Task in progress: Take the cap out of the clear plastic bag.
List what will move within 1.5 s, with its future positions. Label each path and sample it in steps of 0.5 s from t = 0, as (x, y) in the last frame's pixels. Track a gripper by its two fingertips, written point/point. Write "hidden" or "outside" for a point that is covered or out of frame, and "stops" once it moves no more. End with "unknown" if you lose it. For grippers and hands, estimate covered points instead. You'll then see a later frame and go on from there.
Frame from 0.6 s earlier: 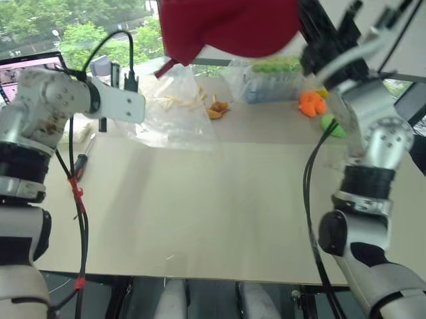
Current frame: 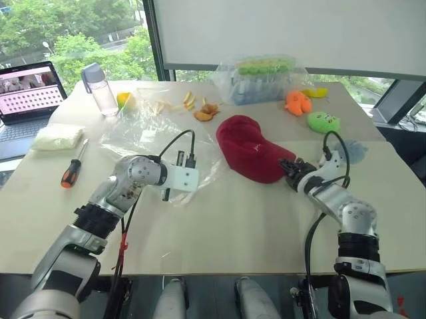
clear plastic bag: (161, 145) (164, 149) (182, 121) (181, 94)
left gripper: (187, 175)/(188, 182) (202, 173)/(207, 197) (113, 126)/(136, 125) (158, 157)/(183, 158)
right gripper: (279, 163)/(282, 159) (281, 139)/(308, 146) (292, 127)/(317, 128) (286, 172)/(311, 168)

